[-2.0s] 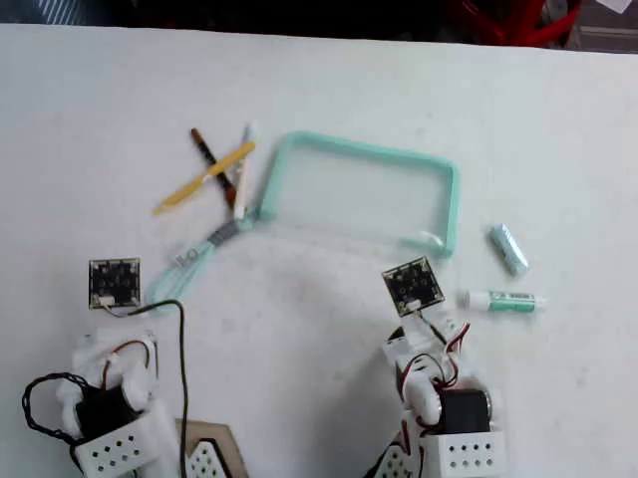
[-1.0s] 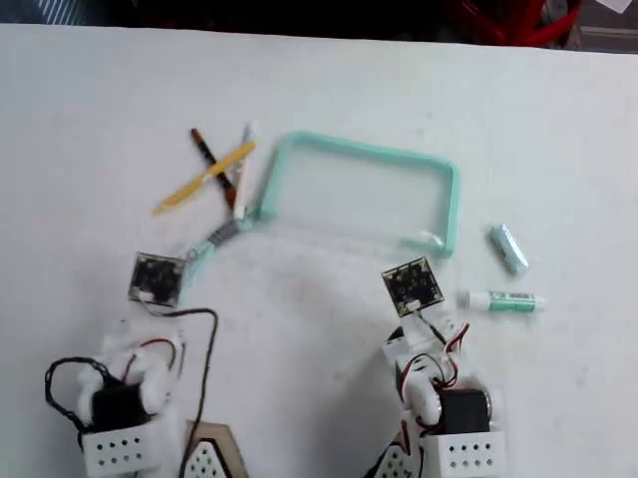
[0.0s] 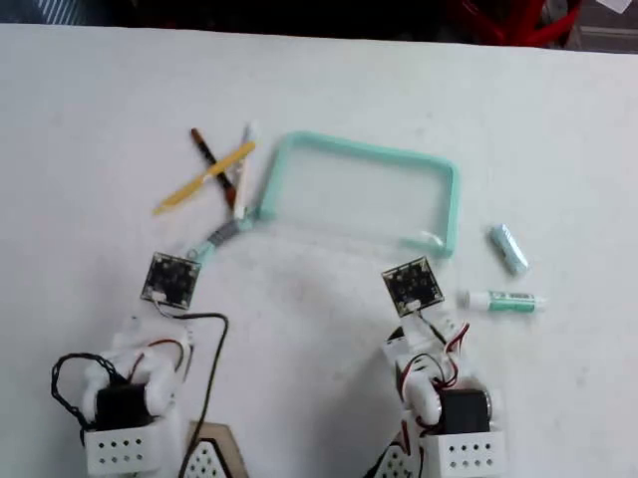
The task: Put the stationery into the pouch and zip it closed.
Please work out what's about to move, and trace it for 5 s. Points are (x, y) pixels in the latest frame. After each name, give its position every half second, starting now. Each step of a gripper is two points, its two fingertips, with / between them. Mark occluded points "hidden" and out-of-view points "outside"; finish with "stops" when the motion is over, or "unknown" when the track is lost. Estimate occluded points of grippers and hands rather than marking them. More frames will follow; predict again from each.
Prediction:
left gripper: (161, 319)/(168, 320) (146, 315)/(153, 316) (146, 301)/(154, 304) (138, 279)/(146, 283) (20, 305)/(28, 305) outside (39, 230)/(56, 232) (167, 208)/(199, 222) (210, 220)/(243, 250) (205, 234)/(235, 262) (214, 237)/(236, 255)

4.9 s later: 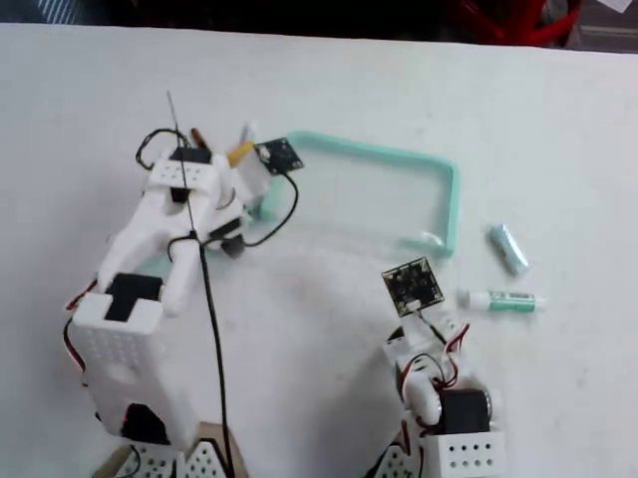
clear pouch with teal zipper: (359, 193) (359, 193) (361, 187) (362, 182) (342, 193) (317, 210) (329, 206) (333, 197) (334, 204) (324, 185) (322, 172)
white pastel pen: (245, 171) (245, 171) hidden hidden hidden (259, 171) hidden hidden (259, 171) stops
left gripper: (212, 236)/(236, 256) (222, 240)/(236, 252) (241, 219)/(252, 230) (260, 198)/(269, 207) (269, 187)/(277, 195) (278, 176)/(286, 184) (315, 143)/(322, 151) (335, 125)/(343, 133) (331, 117)/(339, 125) (326, 97)/(334, 105) (332, 82)/(340, 89)
right gripper: (398, 326)/(407, 322) (398, 326)/(407, 322) (416, 299)/(427, 293) (434, 272)/(448, 265) (425, 260)/(453, 240) (399, 261)/(444, 224) (382, 273)/(422, 241) (416, 269)/(494, 246) (420, 263)/(518, 236) (402, 274)/(495, 237) (391, 288)/(483, 243)

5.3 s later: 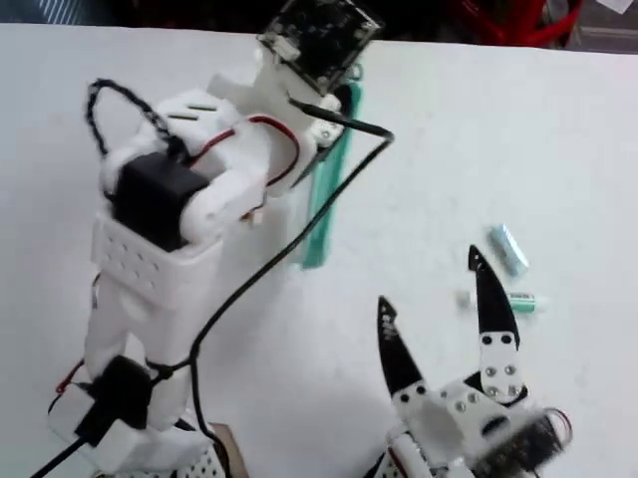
clear pouch with teal zipper: (327, 177) (411, 159) (392, 172) (372, 186) (351, 189) (320, 155) (283, 208) (258, 319) stops
left gripper: (338, 78)/(347, 85) (382, 78)/(391, 86) (372, 89)/(381, 97) (362, 100)/(371, 108) (341, 106)/(350, 114) (274, 88)/(284, 96) (250, 86)/(275, 110) (226, 145)/(268, 189) (144, 250)/(180, 284) (128, 320)/(176, 351) (155, 319)/(215, 353)
right gripper: (382, 296)/(473, 245) (334, 280)/(411, 226) (362, 265)/(444, 224) (389, 250)/(477, 221) (409, 239)/(501, 219) (397, 243)/(486, 219) (388, 245)/(475, 219) (381, 251)/(461, 222) (369, 260)/(440, 227) (361, 258)/(426, 227) (361, 261)/(425, 230)

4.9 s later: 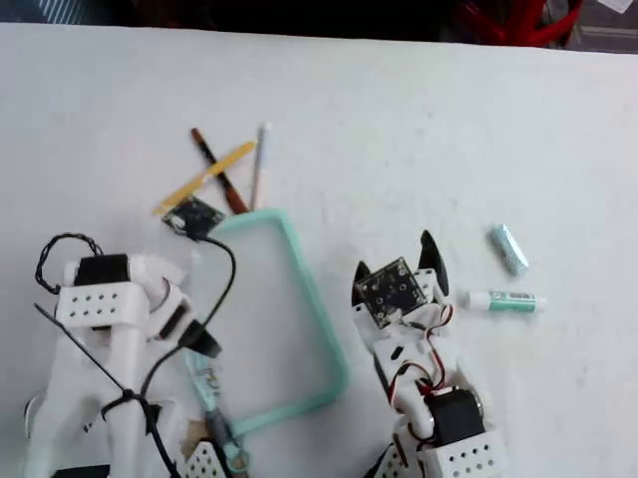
clear pouch with teal zipper: (263, 321) (263, 321) (274, 323) (279, 324) (279, 324) (279, 324) (257, 310) (267, 242) (309, 244) (324, 226) (352, 244)
left gripper: (155, 319)/(219, 355) (154, 323)/(197, 349) (179, 335)/(209, 351) (163, 319)/(220, 346) (177, 337)/(213, 352) (186, 349)/(197, 355) (158, 280)/(167, 286) (231, 212)/(241, 219) (229, 124)/(247, 130) (279, 76)/(298, 84) (333, 53)/(351, 61)
right gripper: (361, 261)/(426, 230) (361, 264)/(423, 231) (362, 264)/(424, 231) (362, 264)/(424, 231) (362, 264)/(424, 231) (362, 267)/(424, 234) (362, 274)/(421, 237) (374, 270)/(437, 238) (379, 267)/(444, 238) (414, 255)/(487, 242) (423, 249)/(495, 238)

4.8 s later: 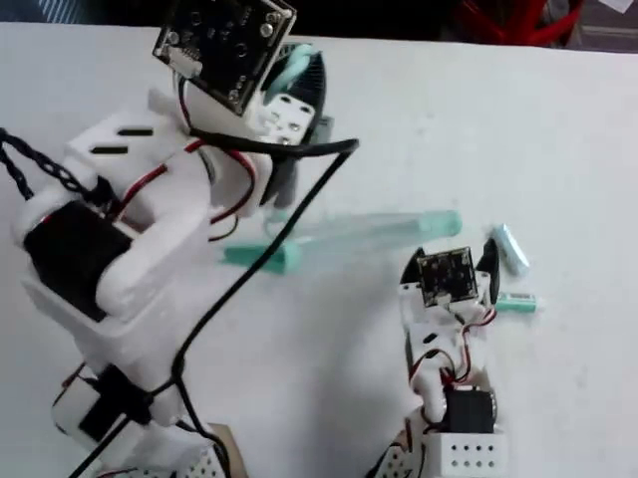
clear pouch with teal zipper: (344, 239) (364, 251) (384, 264) (331, 228) (330, 221) (322, 261) (316, 274) (313, 277) (301, 269) (286, 251) (287, 249)
yellow pen: hidden hidden (208, 171) (208, 171) (199, 159) (174, 140) (166, 134) (163, 133) (161, 132) hidden (161, 132)
left gripper: (301, 44)/(320, 52) (381, 68)/(397, 76) (462, 92)/(475, 100) (329, 96)/(341, 101) (313, 132)/(324, 138) (366, 119)/(380, 127) (379, 154)/(392, 166) (380, 205)/(391, 221) (304, 166)/(319, 179) (173, 96)/(216, 109) (147, 189)/(215, 215)
right gripper: (420, 248)/(491, 238) (429, 251)/(501, 239) (439, 255)/(510, 240) (454, 242)/(528, 247) (432, 249)/(506, 243) (422, 253)/(496, 242) (435, 251)/(510, 246) (451, 248)/(528, 250) (455, 245)/(531, 251) (437, 245)/(508, 241) (430, 245)/(501, 236)

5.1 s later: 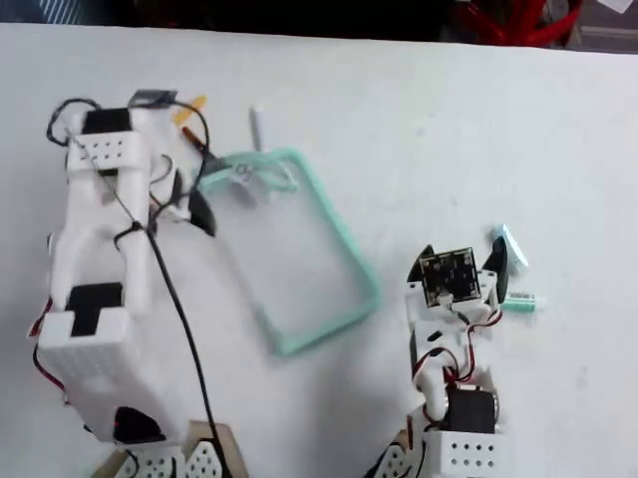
clear pouch with teal zipper: (287, 249) (302, 251) (308, 252) (313, 253) (319, 254) (320, 253) (321, 251) (323, 252) (327, 253) (331, 254) (323, 248)
left gripper: (143, 207)/(214, 236) (191, 201)/(259, 221) (210, 202)/(262, 218) (229, 202)/(265, 216) (247, 203)/(267, 213) (239, 208)/(282, 217) (231, 212)/(297, 221) (238, 218)/(300, 225) (257, 224)/(296, 231) (275, 230)/(292, 236) (283, 229)/(294, 236)

